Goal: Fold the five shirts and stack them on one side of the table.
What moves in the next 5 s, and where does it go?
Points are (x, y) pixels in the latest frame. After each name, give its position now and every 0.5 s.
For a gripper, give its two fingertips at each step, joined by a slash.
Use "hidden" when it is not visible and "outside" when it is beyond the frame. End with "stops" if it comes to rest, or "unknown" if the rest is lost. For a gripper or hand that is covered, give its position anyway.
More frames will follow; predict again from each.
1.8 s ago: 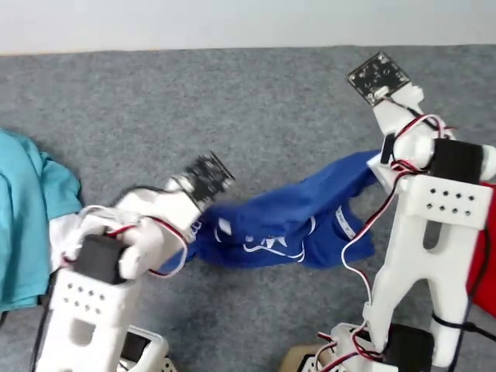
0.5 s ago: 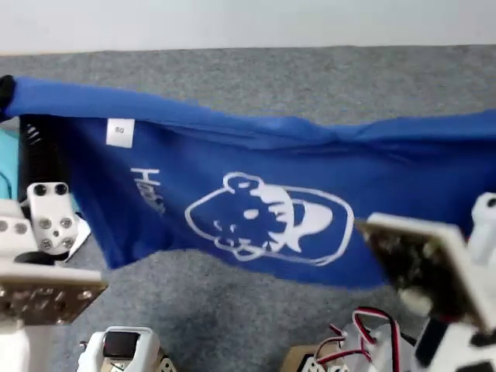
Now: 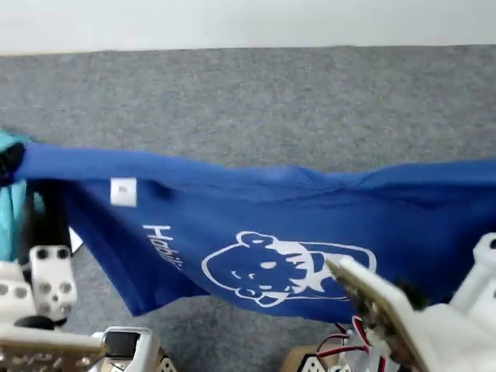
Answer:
blue printed T-shirt: (271, 231) (283, 217) (279, 242) (277, 244) (277, 232) (273, 215) (276, 182) (280, 185) (284, 198) (288, 211) (290, 216)
left gripper: (21, 148)/(27, 167) (38, 160)/(45, 176) (32, 178)/(40, 196) (65, 172)/(71, 187) (124, 148)/(127, 159) (142, 119)/(146, 127) (153, 89)/(157, 95) (156, 112)/(160, 115) (155, 148)/(160, 148) (155, 183)/(160, 181) (167, 220)/(173, 217)
right gripper: outside outside outside outside (395, 130)/(401, 124) (378, 106)/(383, 100) (372, 71)/(377, 66) (376, 90)/(381, 86) (381, 124)/(387, 120) (387, 157)/(393, 154) (383, 212)/(390, 209)

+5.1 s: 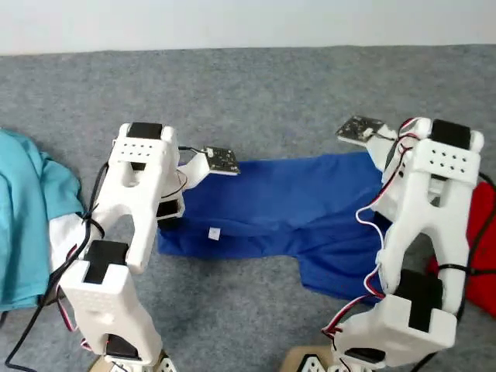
left gripper: (170, 228)/(177, 225) (167, 233)/(176, 230) (158, 220)/(168, 216) (148, 206)/(160, 201) (150, 199)/(163, 196) (156, 194)/(169, 193) (161, 189)/(174, 191) stops
right gripper: (382, 224)/(389, 222) (381, 228)/(389, 225) (373, 237)/(384, 233) (366, 246)/(379, 241) (351, 252)/(366, 248) (335, 257)/(351, 254) (322, 259)/(339, 258) (326, 251)/(342, 249) (328, 246)/(343, 244) (328, 252)/(337, 251) (330, 247)/(338, 246)

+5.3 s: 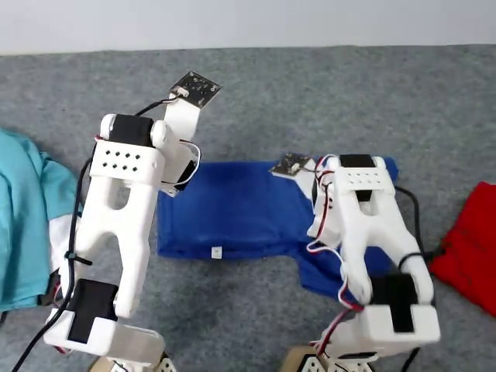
left gripper: (162, 190)/(174, 191) (162, 190)/(174, 191) (162, 190)/(174, 191) (162, 189)/(174, 191) (162, 193)/(174, 195) (162, 193)/(174, 195) (162, 192)/(174, 194) (162, 192)/(174, 194) (162, 192)/(174, 194) (162, 192)/(174, 194) (144, 188)/(156, 189)
right gripper: (332, 244)/(339, 243) (348, 235)/(354, 233) (352, 234)/(359, 232) (339, 236)/(352, 232) (329, 243)/(344, 240) (332, 244)/(346, 240) (325, 246)/(339, 243) (326, 243)/(336, 241) (327, 244)/(335, 243) (319, 277)/(328, 276) (313, 258)/(326, 255)

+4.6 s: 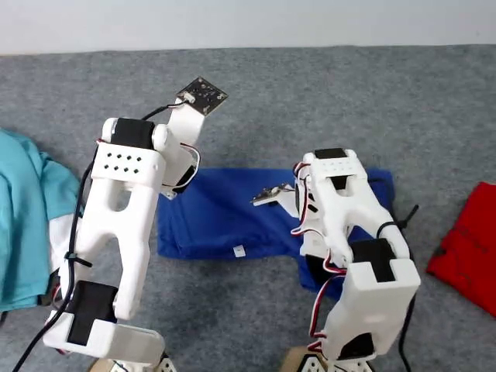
left gripper: (162, 192)/(174, 194) (139, 187)/(152, 188) (152, 202)/(167, 203) (178, 249)/(195, 258) (177, 254)/(193, 267) (183, 251)/(190, 253) (161, 244)/(168, 245) (150, 235)/(158, 237) (145, 221)/(157, 228) (187, 208)/(200, 216) (235, 206)/(244, 217)
right gripper: (318, 284)/(326, 282) (312, 251)/(326, 248) (360, 219)/(375, 213) (439, 236)/(455, 229) (440, 262)/(457, 256) (438, 264)/(455, 258) (438, 264)/(455, 258) (438, 264)/(455, 258) (438, 264)/(455, 258) (436, 269)/(453, 263) (417, 271)/(434, 270)

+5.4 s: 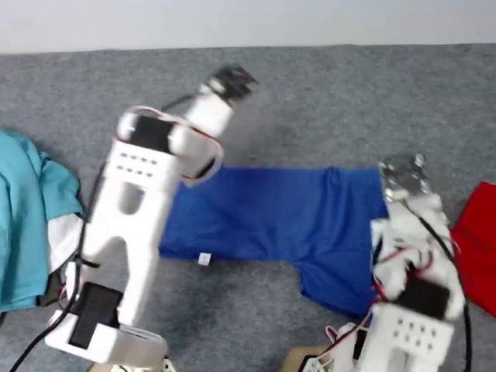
blue printed T-shirt: (285, 225) (286, 224) (287, 222) (288, 220) (288, 220) (288, 220) (288, 220) (288, 220) (287, 219) (281, 213) (278, 210)
left gripper: (181, 171)/(193, 179) (147, 157)/(161, 163) (145, 157)/(159, 163) (158, 164)/(171, 171) (222, 199)/(231, 210) (286, 234)/(291, 249) (339, 271)/(341, 289) (344, 292)/(346, 309) (343, 292)/(345, 298) (345, 251)/(348, 257) (338, 224)/(341, 230)
right gripper: (385, 226)/(401, 222) (370, 189)/(384, 185) (374, 174)/(384, 171) (385, 165)/(395, 162) (401, 190)/(416, 184) (418, 215)/(437, 206) (428, 235)/(449, 226) (425, 232)/(446, 223) stops

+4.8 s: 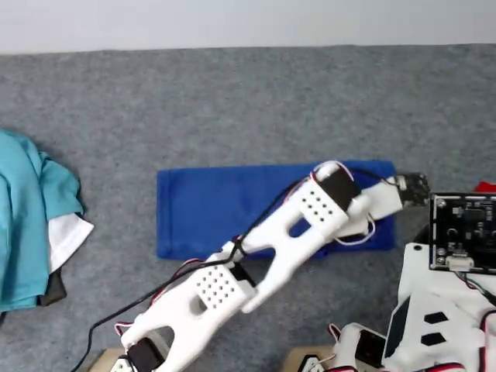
left gripper: (343, 229)/(345, 235) (332, 217)/(335, 223) (323, 205)/(327, 213) (323, 196)/(329, 208) (320, 191)/(328, 206) (314, 192)/(322, 206) (309, 193)/(316, 207) (308, 207)/(315, 221) (308, 221)/(315, 234) (310, 215)/(317, 228) (254, 173)/(265, 185)
right gripper: (425, 232)/(446, 222) (425, 232)/(446, 222) (427, 232)/(447, 223) (436, 233)/(453, 223) (441, 235)/(457, 224) (440, 236)/(457, 226) (439, 237)/(457, 227) (439, 237)/(457, 227) (439, 237)/(457, 227) (439, 237)/(457, 227) (427, 233)/(445, 223)

